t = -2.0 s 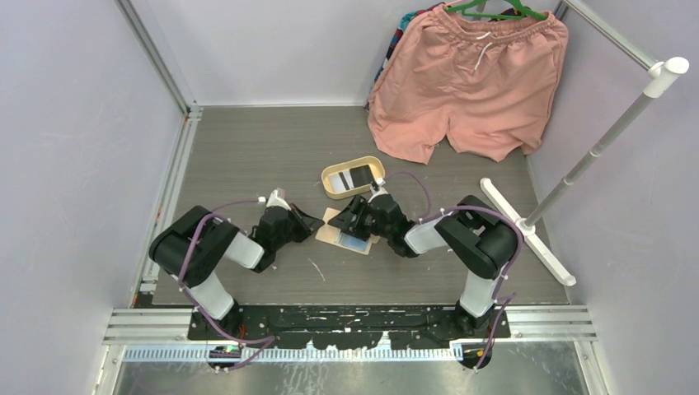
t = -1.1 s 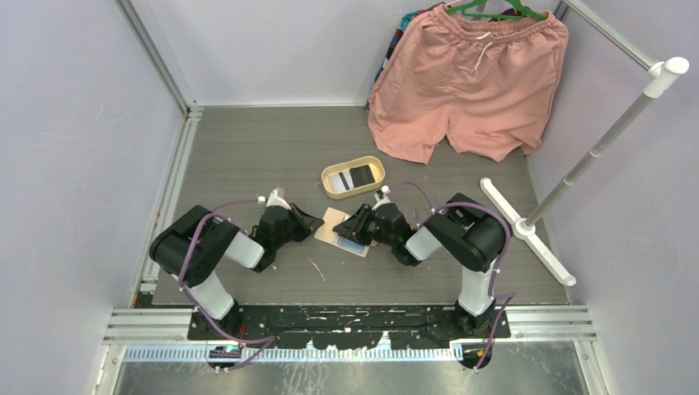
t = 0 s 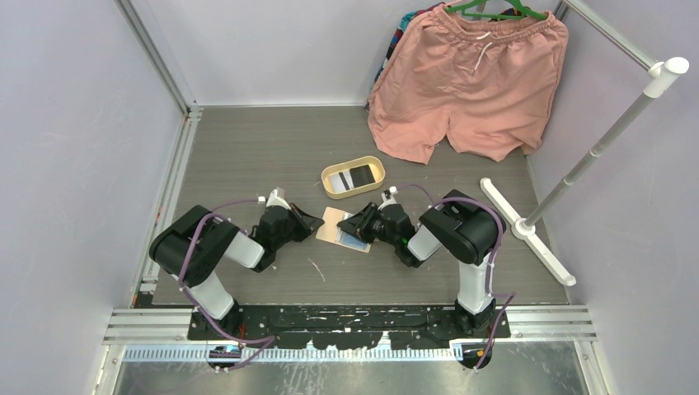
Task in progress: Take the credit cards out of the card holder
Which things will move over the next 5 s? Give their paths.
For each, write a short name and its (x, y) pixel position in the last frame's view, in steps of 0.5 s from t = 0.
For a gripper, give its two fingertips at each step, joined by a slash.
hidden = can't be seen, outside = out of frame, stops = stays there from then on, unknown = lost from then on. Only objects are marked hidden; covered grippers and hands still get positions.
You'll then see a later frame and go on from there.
light grey credit card: (344, 227) (344, 227) (345, 227) (348, 228) (367, 225) (344, 188) (332, 169) (337, 174) (339, 179) stops
robot's right gripper: (339, 224)/(342, 227) (341, 226)/(341, 226) (347, 228)/(347, 228) (357, 229)/(357, 229) (372, 225)/(372, 225) (349, 184)/(349, 184) (338, 170)/(338, 170) (340, 169)/(340, 169) (343, 178)/(343, 178) (345, 181)/(345, 181) (347, 156)/(357, 158)

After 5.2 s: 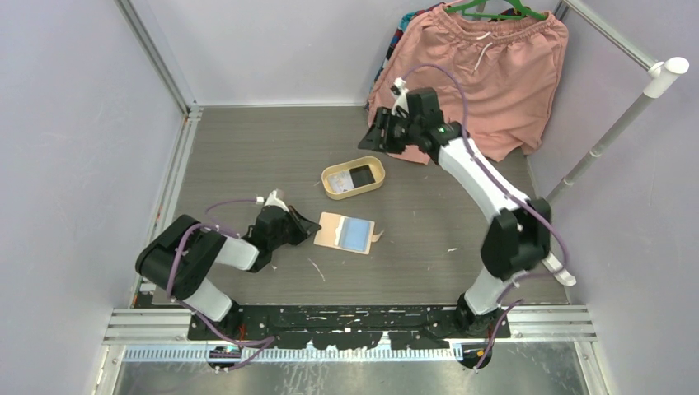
tan and blue card holder: (344, 232) (338, 242) (333, 245) (333, 245) (333, 245) (333, 246) (332, 246) (332, 247) (330, 249) (331, 251) (340, 252)
robot's left gripper: (317, 229)/(317, 229) (311, 235)/(311, 235) (307, 240)/(307, 240) (307, 240)/(307, 240) (307, 240)/(307, 240) (307, 240)/(307, 240) (306, 241)/(306, 241) (305, 241)/(305, 241) (304, 242)/(304, 242) (302, 248)/(302, 248) (317, 250)/(317, 250)
robot's right gripper: (359, 148)/(372, 151) (373, 241)/(391, 245) (369, 236)/(379, 239) (364, 249)/(373, 251) (366, 248)/(371, 250) (368, 247)/(371, 247) (368, 246)/(371, 247) (367, 246)/(372, 247) (370, 245)/(370, 245) (367, 244)/(367, 244) (361, 241)/(361, 241)

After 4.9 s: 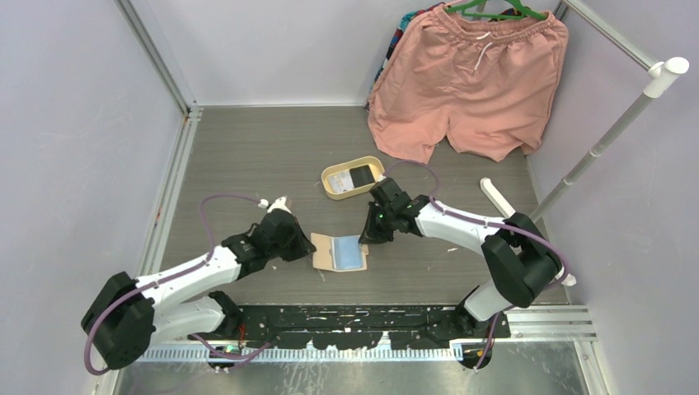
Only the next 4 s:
tan and blue card holder: (339, 252) (351, 251) (346, 251) (345, 251) (352, 251) stops
robot's left gripper: (314, 248)/(314, 248) (337, 234)/(342, 233) (324, 230)/(335, 227) (304, 258)/(312, 254) (325, 253)/(332, 248) (341, 236)/(347, 232) (341, 232)/(349, 228) (294, 210)/(316, 201) (245, 200)/(270, 188)
robot's right gripper: (361, 242)/(361, 242) (361, 243)/(361, 243) (375, 238)/(375, 238) (378, 240)/(378, 240) (377, 242)/(377, 242) (377, 245)/(377, 245) (378, 244)/(383, 246) (390, 212)/(416, 223) (411, 200)/(440, 212)

